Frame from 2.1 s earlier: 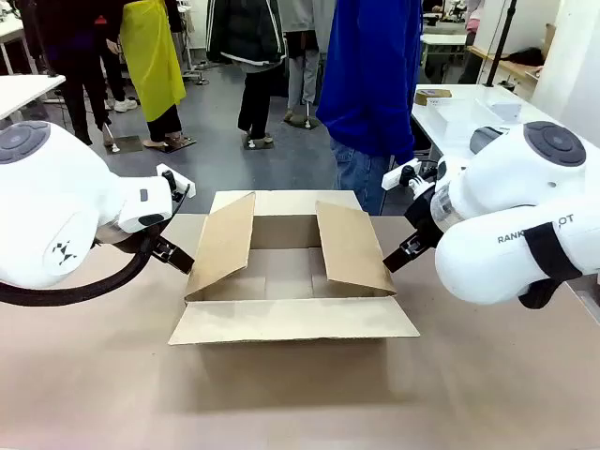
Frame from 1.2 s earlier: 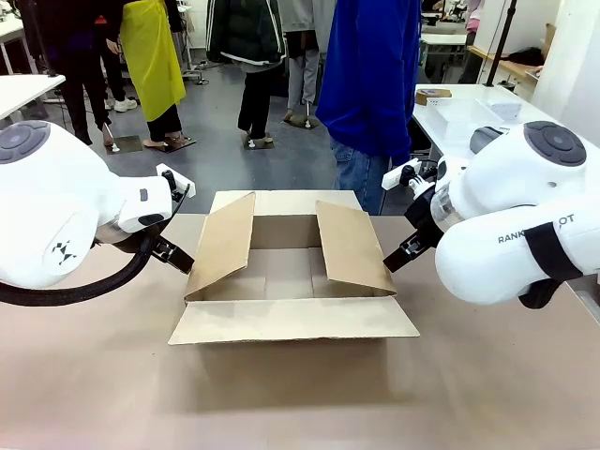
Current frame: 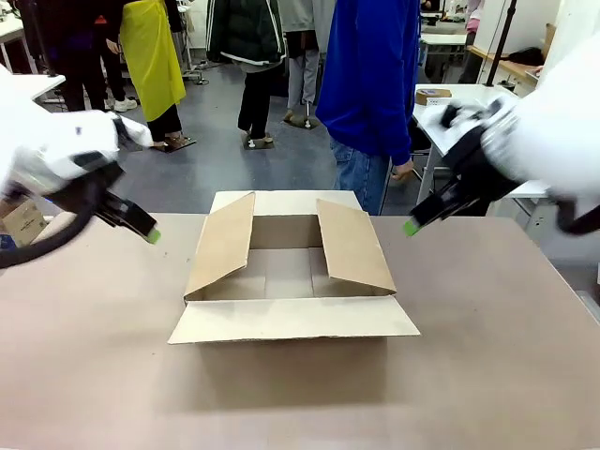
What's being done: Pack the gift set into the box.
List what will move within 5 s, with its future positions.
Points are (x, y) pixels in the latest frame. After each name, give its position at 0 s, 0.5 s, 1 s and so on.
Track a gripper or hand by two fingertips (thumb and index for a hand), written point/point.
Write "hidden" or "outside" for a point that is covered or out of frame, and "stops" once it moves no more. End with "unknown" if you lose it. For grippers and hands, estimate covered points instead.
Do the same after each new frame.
gray CAMPUS pencil case: hidden (494, 148) (494, 148) (494, 148) (502, 130) (470, 112) hidden hidden hidden hidden hidden
hand on the left: (412, 173)/(403, 179) (412, 173)/(403, 179) (433, 161)/(427, 166) (518, 149)/(533, 145) (511, 136)/(525, 133) (479, 114)/(489, 107) outside outside outside outside outside
robot's left gripper: (154, 241)/(118, 223) (33, 208)/(33, 222) outside outside (19, 197)/(20, 228) (159, 215)/(132, 229) (186, 211)/(151, 220) (245, 187)/(199, 188) (249, 192)/(199, 188) (264, 222)/(213, 216) (264, 226)/(216, 220)
robot's right gripper: (437, 218)/(406, 230) (578, 200)/(551, 170) outside outside (560, 232)/(534, 198) (429, 251)/(390, 238) (386, 228)/(347, 220) (378, 238)/(334, 234) stops

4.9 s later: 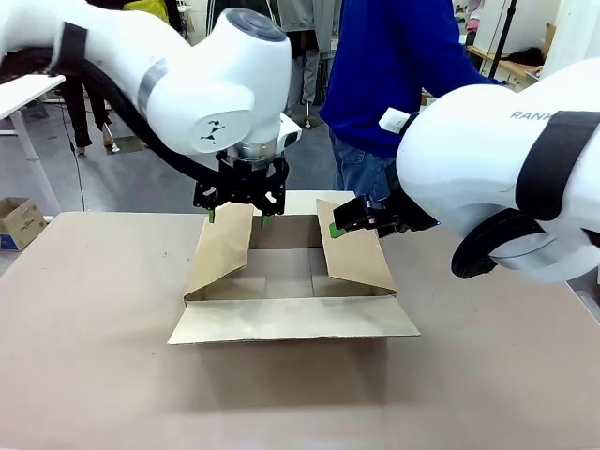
robot's left gripper: (264, 224)/(215, 219) (258, 233)/(211, 225) (246, 233)/(200, 221) (233, 209)/(185, 194) (196, 192)/(146, 179) (165, 205)/(114, 200) (160, 243)/(110, 245) (160, 239)/(109, 240) stops
robot's right gripper: (377, 235)/(333, 231) (377, 235)/(333, 231) (377, 235)/(333, 231) (377, 235)/(333, 231) (377, 235)/(333, 231) (377, 235)/(333, 231) (377, 235)/(333, 231) (377, 235)/(333, 231) (377, 235)/(333, 231) (362, 247)/(317, 263) (357, 225)/(310, 246)

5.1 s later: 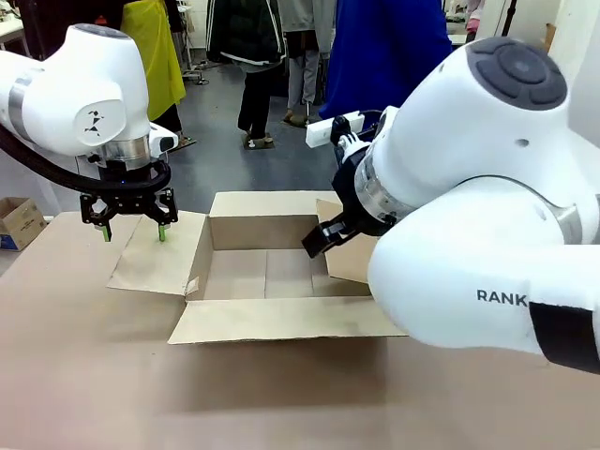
white plastic basket: hidden hidden (459, 118) (456, 107) (452, 91) hidden hidden (390, 132) (368, 134) (325, 147) (289, 192)
gray CAMPUS pencil case: hidden hidden (446, 115) hidden hidden hidden hidden (385, 123) (365, 124) (331, 134) (296, 177)
white digital clock: hidden hidden hidden hidden (473, 89) hidden hidden (418, 132) (394, 140) (353, 158) (323, 203)
hand on the left: outside (479, 109)/(486, 109) (477, 117)/(485, 126) (466, 106)/(471, 116) (462, 82)/(473, 92) outside outside (350, 115)/(349, 129) (320, 111)/(314, 128) (274, 116)/(260, 129) (223, 160)/(210, 172)
hand on the right: outside outside (438, 82)/(445, 82) outside (432, 68)/(441, 69) outside outside (419, 110)/(434, 114) (415, 115)/(421, 122) (384, 131)/(393, 140) (357, 170)/(370, 181)
robot's right gripper: (364, 229)/(317, 249) (359, 229)/(313, 242) (349, 242)/(306, 256) (363, 236)/(321, 254) (387, 203)/(344, 220) (443, 200)/(395, 206) (463, 233)/(418, 229) (457, 220)/(412, 217) stops

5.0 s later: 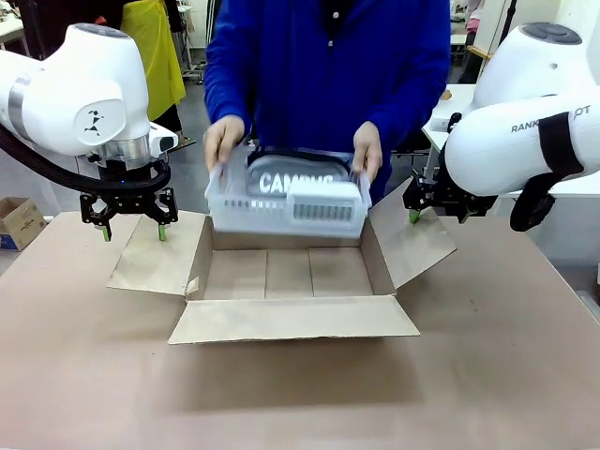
white plastic basket: (289, 192) (290, 255) (290, 263) (290, 263) (290, 263) (290, 263) (290, 263) (290, 263) (290, 263) (290, 263) hidden
gray CAMPUS pencil case: (296, 177) (294, 240) (294, 252) stops
white digital clock: (323, 203) (324, 265) (322, 279) (322, 279) (322, 279) (322, 279) (322, 279) (322, 279) (322, 279) (322, 279) hidden
white marker with black cap: (255, 205) (255, 274) (257, 286) (257, 286) (257, 286) (257, 286) (257, 286) (257, 286) (257, 286) (257, 286) hidden
black pen with red cap: (257, 202) (257, 268) (259, 279) (259, 279) (259, 279) (259, 279) (259, 279) (259, 279) (259, 279) (259, 279) hidden
hand on the left: (223, 160)/(210, 172) (223, 229)/(207, 246) (250, 224)/(223, 244) (292, 184)/(284, 192) outside outside outside (212, 215)/(205, 229) (188, 241)/(192, 267) (157, 275)/(174, 316) (224, 267)/(210, 302)
hand on the right: (357, 170)/(370, 181) (354, 227)/(370, 241) (347, 220)/(364, 243) (341, 190)/(350, 197) (360, 205)/(367, 211) (360, 205)/(366, 211) (357, 205)/(363, 215) (353, 205)/(359, 221) (353, 211)/(368, 228) (354, 218)/(381, 235) (324, 215)/(312, 215)
robot's left gripper: (159, 239)/(108, 239) (159, 239)/(108, 239) (159, 239)/(108, 239) (159, 239)/(108, 239) (49, 223)/(9, 256) (38, 226)/(5, 263) (36, 224)/(1, 261) stops
robot's right gripper: (458, 221)/(414, 218) (458, 221)/(414, 218) (458, 221)/(414, 218) (458, 221)/(413, 218) (578, 217)/(541, 179) outside/(569, 182) stops

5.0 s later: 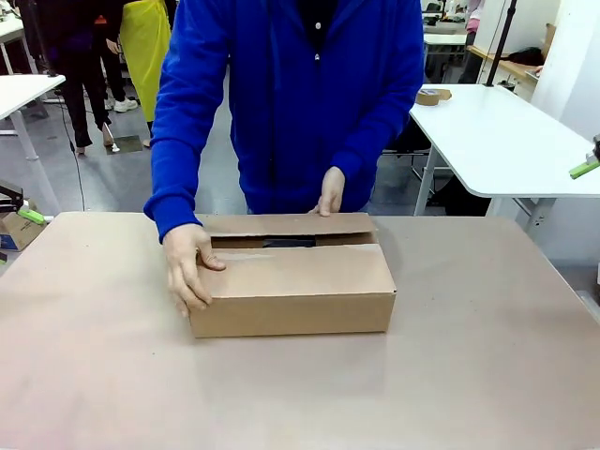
brown cardboard box: (291, 276) (307, 283) (292, 279) (292, 279) (282, 279) stops
hand on the left: (224, 267)/(210, 302) (249, 222)/(217, 237) (260, 211)/(230, 223) (260, 211)/(226, 232) stops
hand on the right: (324, 215)/(312, 215) (357, 252)/(371, 262) (344, 262)/(363, 280) (326, 217)/(350, 235) (326, 217)/(349, 241) stops
robot's left gripper: (35, 224)/(0, 261) (35, 224)/(0, 261) (35, 224)/(0, 261) (35, 224)/(0, 261) (75, 185)/(46, 218) (176, 179)/(157, 208) (224, 164)/(210, 185) (254, 207)/(242, 218) (259, 227)/(260, 211) (251, 257)/(252, 230) (261, 271)/(258, 241)
robot's right gripper: outside/(569, 178) outside/(569, 178) outside/(569, 178) outside/(569, 178) (541, 209)/(506, 177) (421, 229)/(392, 214) (350, 230)/(332, 225) (305, 244)/(300, 240) (310, 220)/(316, 233) (306, 232)/(315, 253) (308, 236)/(311, 256)

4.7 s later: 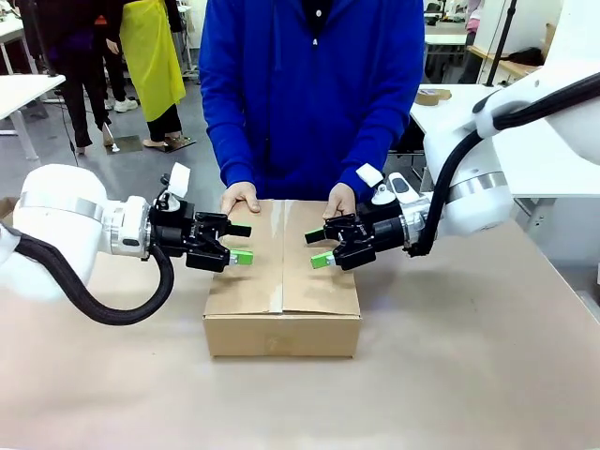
brown packing tape roll: (429, 97) (429, 97) (429, 97) (429, 97) (429, 97) (429, 97) (429, 97) (429, 97) (397, 108) (356, 123) (315, 138)
hand on the left: (258, 210)/(224, 230) (258, 210)/(224, 230) (258, 210)/(224, 229) (258, 211)/(223, 229) (255, 205)/(225, 222) (270, 197)/(255, 207) outside outside outside outside (308, 132)/(310, 140)
hand on the right: (326, 217)/(349, 241) (327, 217)/(349, 241) (328, 217)/(349, 240) (329, 217)/(349, 239) (329, 209)/(346, 226) (330, 199)/(342, 207) (382, 156)/(389, 161) (411, 107)/(423, 104) (385, 102)/(397, 106) (348, 108)/(359, 124) (310, 113)/(320, 141)
robot's left gripper: (254, 260)/(252, 231) (264, 277)/(261, 246) (265, 275)/(263, 244) (255, 268)/(252, 238) stops

